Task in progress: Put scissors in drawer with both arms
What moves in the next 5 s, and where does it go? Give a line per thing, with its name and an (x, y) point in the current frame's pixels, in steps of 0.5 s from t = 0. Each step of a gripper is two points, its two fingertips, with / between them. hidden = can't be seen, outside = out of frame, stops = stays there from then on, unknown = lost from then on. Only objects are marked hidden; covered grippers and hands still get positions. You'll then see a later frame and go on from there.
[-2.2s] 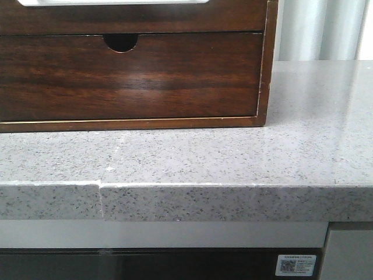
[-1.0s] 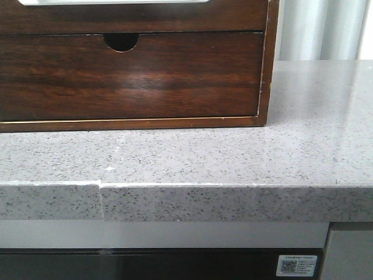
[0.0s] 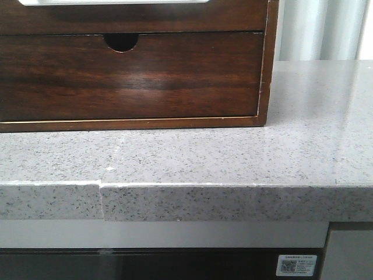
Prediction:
dark wooden drawer with white handle: (128, 15) (128, 15) (128, 15) (128, 15) (128, 15) (128, 15) (128, 15) (128, 15) (136, 19) (143, 23) (150, 27)
left gripper: outside outside outside outside outside (38, 27)/(34, 20) (44, 21)/(40, 14) (53, 12)/(48, 6) outside outside outside

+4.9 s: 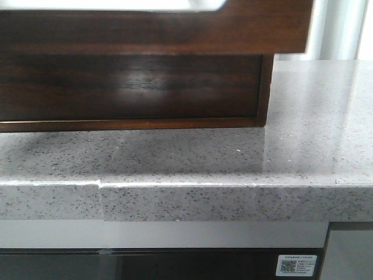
dark wooden drawer with white handle: (149, 26) (156, 32) stops

